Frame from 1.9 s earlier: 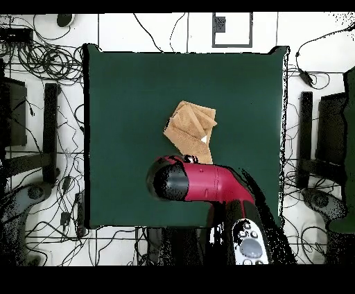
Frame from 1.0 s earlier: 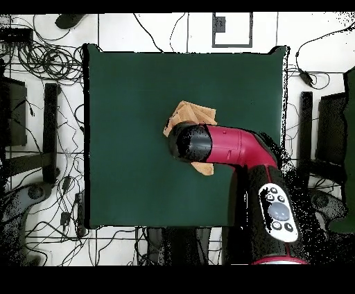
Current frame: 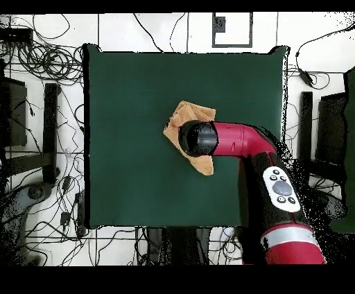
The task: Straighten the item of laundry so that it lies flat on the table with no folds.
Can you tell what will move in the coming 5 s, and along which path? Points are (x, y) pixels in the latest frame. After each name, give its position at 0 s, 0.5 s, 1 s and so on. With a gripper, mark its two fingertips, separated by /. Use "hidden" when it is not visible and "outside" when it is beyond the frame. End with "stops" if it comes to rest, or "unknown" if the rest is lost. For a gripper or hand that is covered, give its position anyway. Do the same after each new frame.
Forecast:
tan towel: (192, 134) (192, 134) (192, 134) (192, 134) (192, 134) (192, 134) (192, 134) (192, 134) (186, 135) (180, 139) (177, 141)
gripper: (190, 131)/(201, 130) (188, 134)/(198, 133) (190, 137)/(201, 137) (188, 139)/(199, 139) (189, 139)/(199, 138) (188, 139)/(198, 139) (192, 139)/(192, 139) (190, 140)/(190, 140) (172, 146)/(172, 146) (156, 152)/(156, 152) (155, 153)/(155, 153)

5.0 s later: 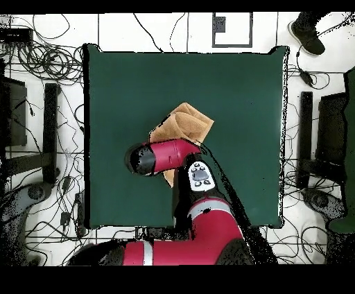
gripper: (155, 153)/(155, 153) (155, 153)/(155, 153) (153, 158)/(162, 154) (154, 168)/(164, 166) (144, 179)/(155, 178) (141, 176)/(152, 174) (159, 160)/(170, 158) (188, 143)/(200, 141) (207, 131)/(218, 130) (211, 123)/(222, 121) (206, 122)/(217, 119)

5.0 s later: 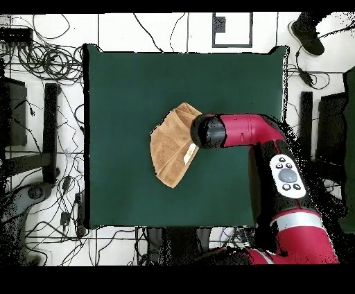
gripper: (207, 122)/(218, 119) (198, 123)/(208, 120) (187, 122)/(197, 119) (181, 120)/(191, 116) (178, 121)/(187, 117) (174, 122)/(184, 119) (170, 122)/(180, 119) (173, 124)/(183, 121) (173, 127)/(184, 125) (176, 135)/(187, 134) (180, 135)/(190, 135)

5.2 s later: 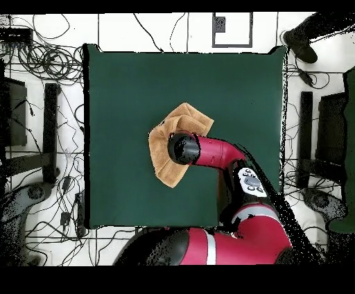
gripper: (180, 136)/(190, 136) (179, 136)/(189, 136) (172, 141)/(182, 142) (168, 147)/(178, 148) (168, 147)/(178, 148) (174, 148)/(174, 148) (173, 148)/(173, 148) (160, 145)/(160, 145) (130, 145)/(130, 145) (109, 150)/(109, 150) (128, 145)/(128, 145)

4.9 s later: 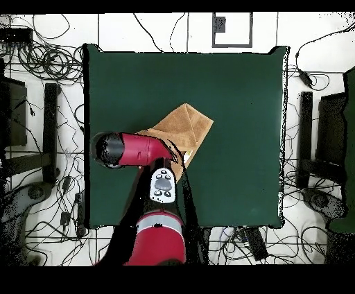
gripper: (126, 146)/(126, 146) (147, 134)/(147, 134) (159, 128)/(159, 128) (176, 124)/(176, 124) (185, 133)/(185, 133) (190, 140)/(190, 140) (192, 137)/(193, 137) (187, 134)/(199, 133) (185, 136)/(196, 133) (180, 140)/(189, 134) (178, 137)/(187, 130)

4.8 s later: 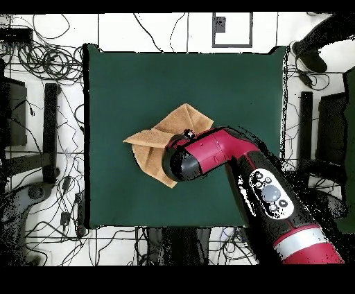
gripper: (179, 139)/(188, 132) (177, 136)/(186, 129) (175, 137)/(183, 130) (173, 144)/(181, 137) (179, 152)/(187, 146) (177, 154)/(185, 147) (177, 153)/(185, 147) (177, 153)/(185, 147) (179, 152)/(184, 148) (182, 150)/(182, 150) (181, 149)/(181, 149)

